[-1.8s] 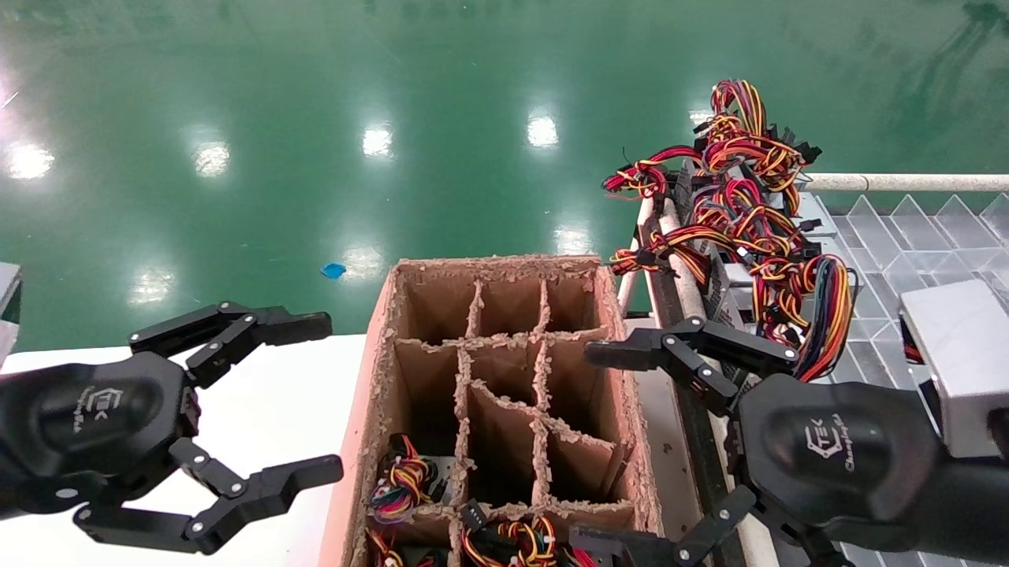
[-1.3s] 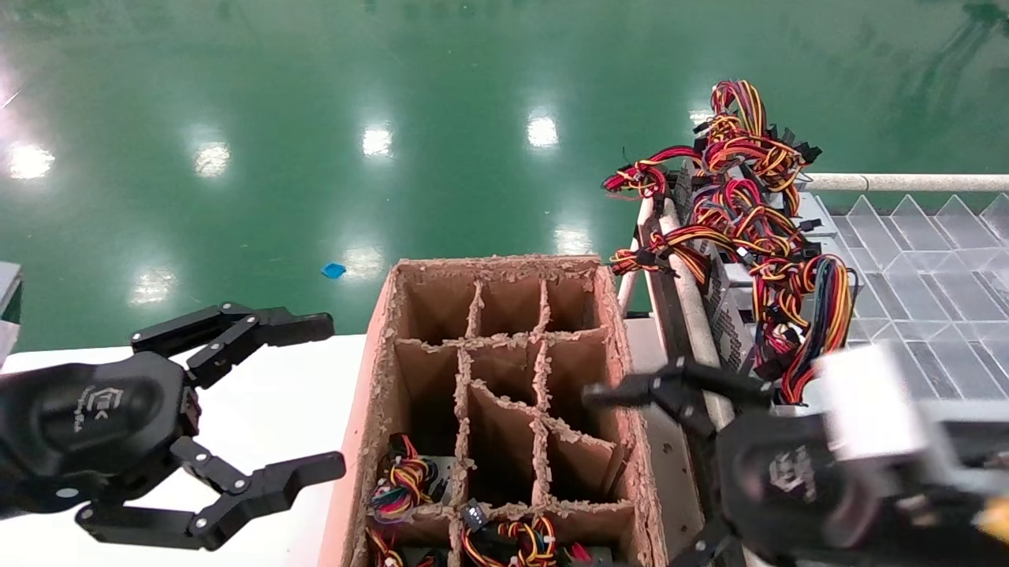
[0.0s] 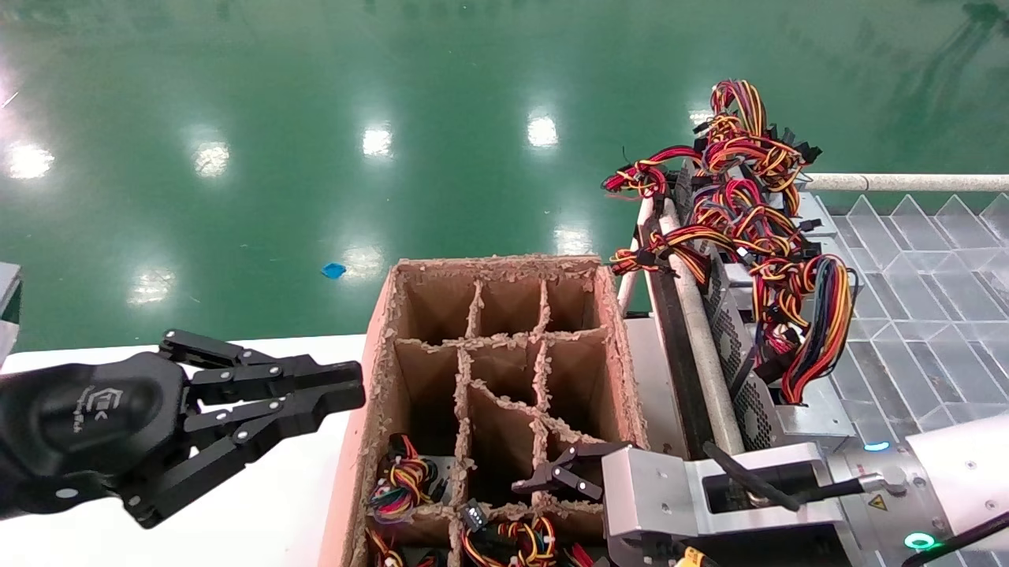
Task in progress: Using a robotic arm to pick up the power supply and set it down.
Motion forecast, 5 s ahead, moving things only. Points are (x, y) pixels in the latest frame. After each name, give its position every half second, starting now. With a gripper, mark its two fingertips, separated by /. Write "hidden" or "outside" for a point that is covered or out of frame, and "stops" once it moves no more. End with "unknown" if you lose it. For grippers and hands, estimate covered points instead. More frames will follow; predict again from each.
grey power supply with coloured cables: (504, 547) (504, 547) (504, 547) (532, 445) (560, 344) (703, 235) (897, 200) (984, 293) (978, 387) (949, 450) (936, 498)
robot's right gripper: outside/(529, 527) outside/(527, 546) outside/(520, 562) (514, 538)/(514, 517) (601, 322)/(603, 298) (866, 23)/outside outside outside outside outside outside

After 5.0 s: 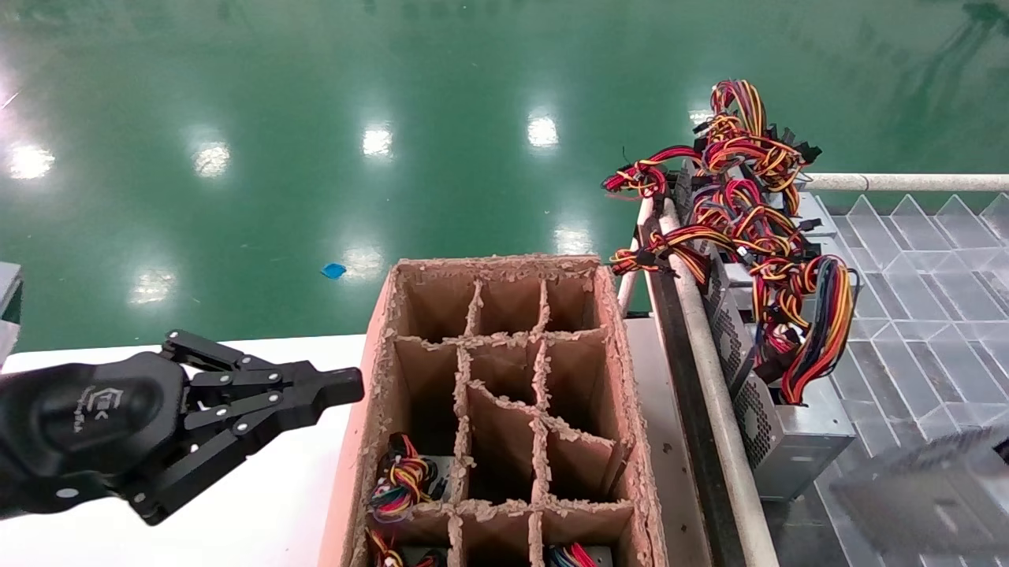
grey power supply with coloured cables: (936, 498) (903, 485) (872, 479) (848, 495) (848, 498) (855, 512) (858, 520) stops
robot's left gripper: (363, 384)/(362, 377) (363, 384)/(362, 377) (363, 384)/(362, 377) (363, 384)/(362, 377) (363, 384)/(362, 377) (363, 384)/(362, 377) (363, 384)/(362, 377) (363, 384)/(362, 377) (363, 386)/(362, 375) (361, 405)/(358, 359) (351, 436)/(345, 336)
robot's right gripper: outside outside (988, 393)/(992, 380) (928, 427)/(931, 415) (924, 435)/(927, 422) (940, 420)/(950, 388) (940, 382)/(964, 313) (857, 414)/(875, 313) (760, 461)/(766, 342) (677, 507)/(677, 374) (605, 546)/(606, 399)

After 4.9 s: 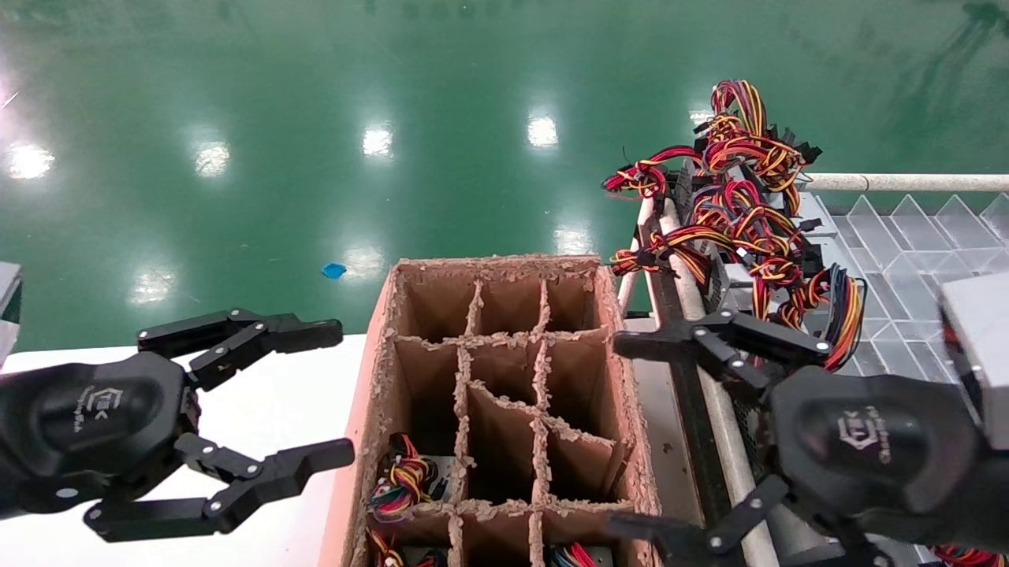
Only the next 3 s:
robot's left gripper: (354, 430)/(348, 340) (340, 455)/(334, 325) stops
robot's right gripper: (618, 540)/(618, 395) (580, 558)/(582, 407) stops

